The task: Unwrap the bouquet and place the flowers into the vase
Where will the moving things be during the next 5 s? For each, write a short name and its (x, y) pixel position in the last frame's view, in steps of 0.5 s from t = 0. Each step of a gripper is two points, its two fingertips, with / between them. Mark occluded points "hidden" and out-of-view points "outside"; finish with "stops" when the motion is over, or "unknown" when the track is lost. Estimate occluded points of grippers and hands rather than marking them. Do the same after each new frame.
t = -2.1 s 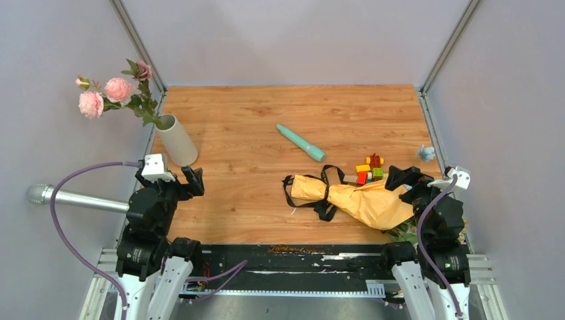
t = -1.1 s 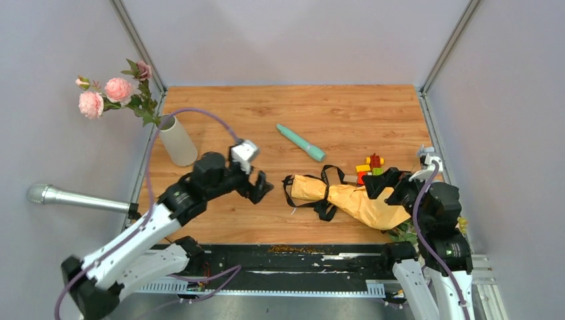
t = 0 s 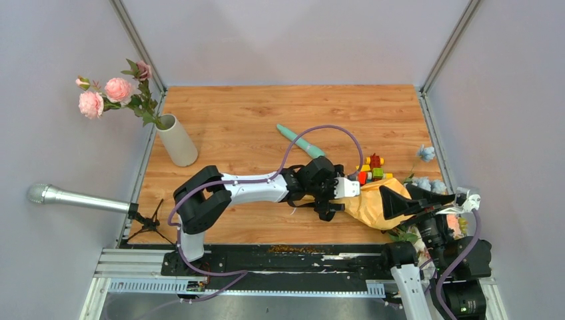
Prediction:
bouquet in yellow wrapping paper: (387, 208) (387, 208) (388, 206) (389, 200) (390, 174) (371, 150) (352, 128) (347, 119) (353, 126) (351, 122) (352, 117)
black ribbon: (319, 194) (319, 194) (320, 194) (322, 201) (326, 205) (322, 207) (318, 209) (309, 208) (312, 215) (312, 210) (315, 209)
robot's left gripper: (335, 181)/(335, 206) (337, 187)/(336, 204) (336, 197)/(336, 199) (338, 204)/(338, 204) (343, 199)/(343, 199) (341, 191)/(341, 191) (314, 190)/(314, 190) (307, 192)/(307, 192) (311, 196)/(311, 196) stops
robot's right gripper: (382, 185)/(408, 183) (380, 186)/(405, 184) (379, 187)/(404, 186) (380, 190)/(405, 189) (382, 202)/(409, 192) (380, 203)/(405, 191) (353, 193)/(368, 185) (347, 188)/(352, 174) (323, 192)/(322, 176) (304, 186)/(309, 172) (304, 180)/(307, 169)

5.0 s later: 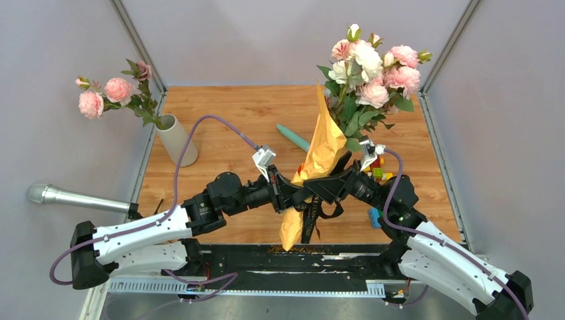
bouquet in yellow wrapping paper: (351, 117) (356, 115) (357, 110) (349, 128) (314, 145) (283, 150) stops
black ribbon: (315, 210) (316, 208) (329, 206) (342, 224) (319, 223) (296, 215) stops
robot's left gripper: (312, 192)/(312, 192) (313, 190)/(313, 190) (276, 157)/(293, 172) (247, 138)/(267, 154) (237, 146)/(259, 162) (234, 145)/(257, 160) (236, 146)/(258, 162) (238, 147)/(259, 162) (239, 154)/(260, 167) (267, 206)/(286, 216) (276, 234)/(293, 242)
robot's right gripper: (304, 180)/(307, 169) (305, 174)/(306, 173) (316, 172)/(317, 171) (328, 193)/(330, 192) (302, 201)/(305, 201) (282, 184)/(284, 184) (279, 184)/(282, 184) (274, 182)/(288, 180) (290, 184)/(308, 180) (315, 218)/(330, 214) (314, 228)/(327, 225)

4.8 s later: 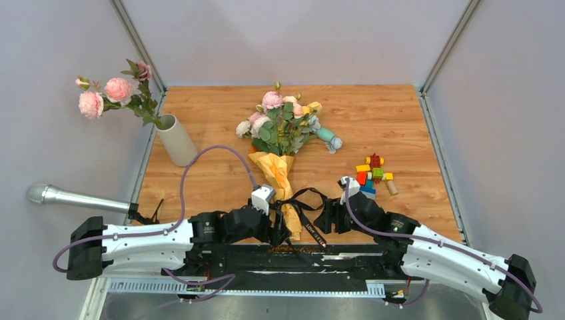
robot's left gripper: (273, 222)/(291, 232) (284, 240)/(301, 246) (289, 250)/(303, 252) (288, 251)/(298, 249) (287, 248)/(294, 245) (290, 244)/(292, 243) (291, 244)/(291, 244) (282, 231)/(282, 231) (275, 224)/(275, 224) stops
robot's right gripper: (315, 222)/(328, 219) (314, 231)/(327, 228) (313, 227)/(326, 225) (313, 226)/(326, 223) (313, 225)/(326, 223) (313, 225)/(326, 223) (313, 225)/(327, 223) (314, 221)/(326, 218) (309, 211)/(317, 208) (304, 211)/(310, 209) (302, 211)/(307, 209)

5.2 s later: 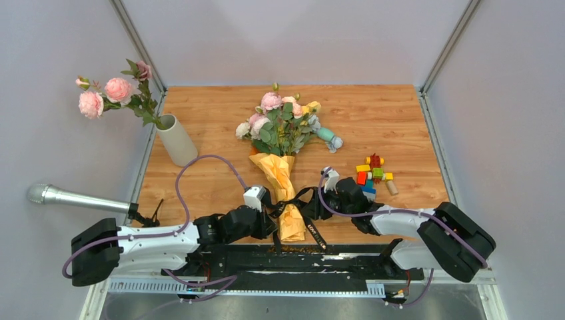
black ribbon: (292, 212) (292, 212) (292, 212) (292, 210) (292, 207) (295, 206) (296, 206) (297, 205) (297, 204) stops
robot's left gripper: (277, 225)/(277, 225) (277, 224)/(277, 224) (277, 224)/(277, 224) (271, 222)/(271, 222) (263, 210)/(263, 210) (257, 207)/(257, 207) (255, 206)/(255, 206) (252, 204)/(252, 204) (248, 202)/(248, 202) (246, 201)/(246, 201) (243, 199)/(243, 199)
robot's right gripper: (300, 211)/(305, 209) (296, 209)/(301, 208) (295, 208)/(298, 207) (297, 206)/(298, 206) (301, 204)/(302, 204) (311, 203)/(312, 203) (314, 204)/(314, 203) (319, 205)/(320, 205) (324, 205)/(324, 205) (332, 200)/(332, 200) (339, 196)/(340, 196)

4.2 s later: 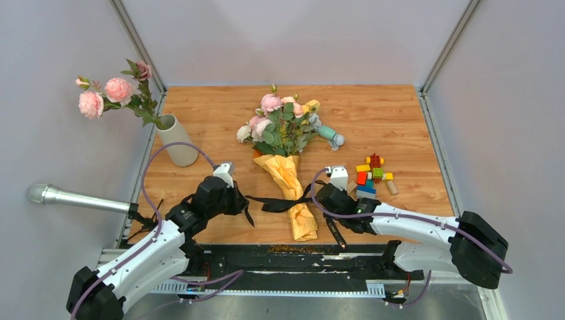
robot's left gripper: (247, 201)/(247, 201) (245, 200)/(245, 200) (242, 197)/(242, 197) (240, 194)/(240, 194) (236, 191)/(236, 191) (229, 190)/(229, 190) (223, 188)/(223, 188) (215, 183)/(215, 183) (210, 177)/(210, 177) (203, 175)/(203, 175) (194, 174)/(194, 174)
robot's right gripper: (326, 203)/(327, 203) (335, 199)/(336, 199) (342, 194)/(342, 194) (348, 194)/(348, 194) (353, 193)/(354, 193) (361, 186)/(362, 186) (367, 186)/(368, 186) (369, 185)/(370, 186) (374, 185)/(375, 185) (381, 182)/(382, 182) (388, 180)/(389, 180)

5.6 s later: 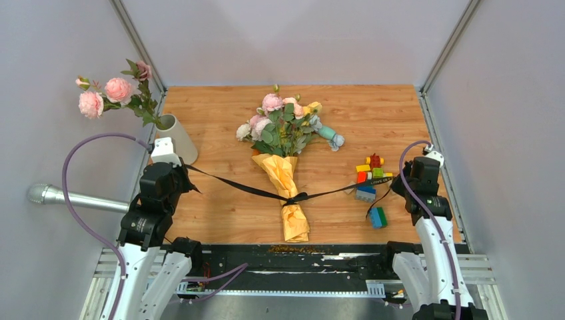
robot's left gripper: (185, 169)/(185, 169) (182, 169)/(182, 169) (172, 171)/(172, 171) (164, 173)/(164, 173) (156, 171)/(156, 171) (144, 171)/(144, 171) (143, 176)/(174, 170) (184, 165)/(209, 167) (225, 178)/(245, 182) (257, 206)/(274, 210) (266, 211)/(280, 212)
robot's right gripper: (395, 180)/(396, 180) (396, 181)/(397, 181) (397, 182)/(398, 183) (400, 183)/(400, 184) (406, 178)/(407, 179) (412, 175)/(413, 176) (400, 168)/(423, 186) (362, 170)/(379, 173) (318, 197)/(330, 194) (303, 220)/(313, 217) (295, 229)/(299, 228)

